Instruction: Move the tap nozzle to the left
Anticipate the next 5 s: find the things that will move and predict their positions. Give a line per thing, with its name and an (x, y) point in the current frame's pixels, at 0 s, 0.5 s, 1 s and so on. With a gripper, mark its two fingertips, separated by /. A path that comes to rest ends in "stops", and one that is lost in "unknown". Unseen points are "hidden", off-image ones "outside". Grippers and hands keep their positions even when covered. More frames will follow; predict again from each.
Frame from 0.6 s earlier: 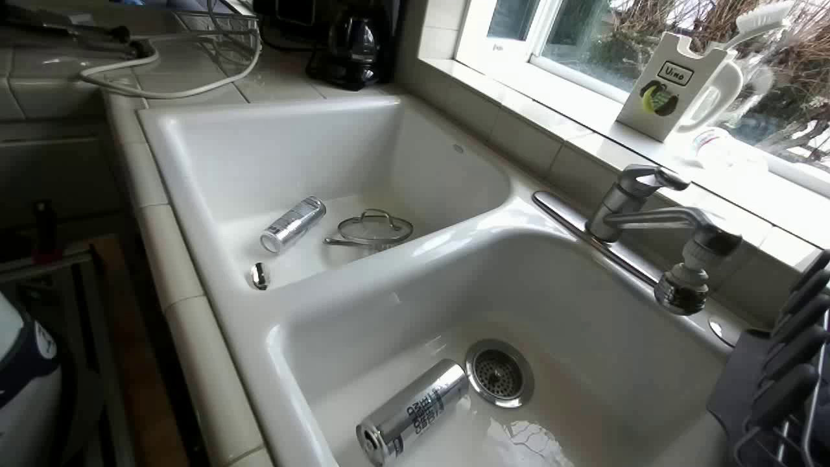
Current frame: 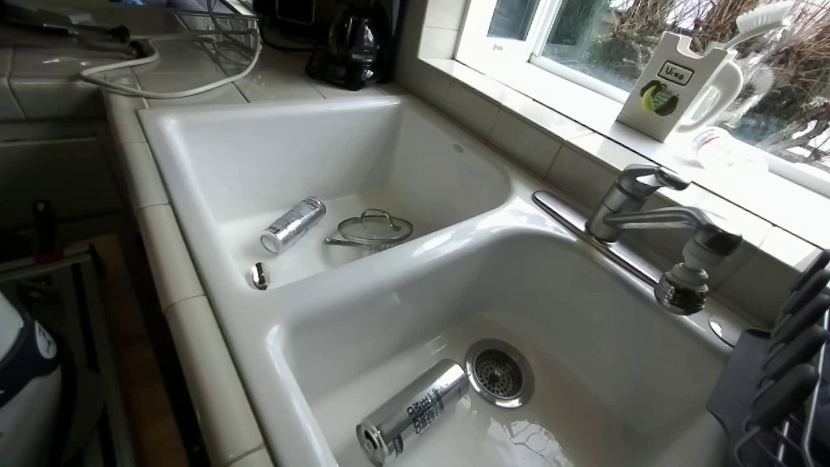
chrome tap spout with nozzle: (683, 246) (683, 246) (683, 246) (683, 246) (683, 246) (683, 246) (661, 240) (635, 232) (583, 199) (553, 173) (541, 159)
gripper: outside outside (625, 2)/outside (731, 72)/(710, 57) (770, 158)/(770, 158) (755, 220)/(754, 219) (706, 241)/(705, 240) (670, 224)/(670, 223) (615, 197)/(615, 197) (568, 176)/(568, 175) (541, 157)/(541, 156)

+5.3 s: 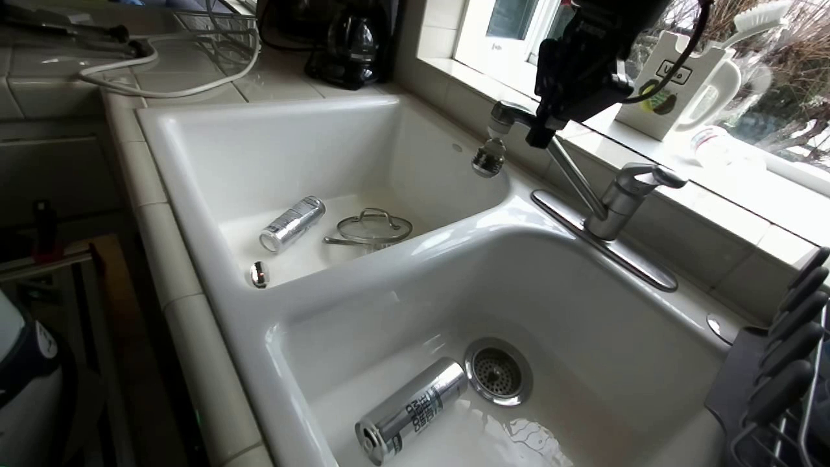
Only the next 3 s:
chrome tap spout with nozzle: (533, 149) (531, 142) (528, 135) stops
gripper: (530, 145)/(530, 145) (507, 125)/(506, 124) (495, 108)/(495, 108) (494, 100)/(494, 99) (460, 92)/(459, 92) (415, 37)/(407, 32) outside

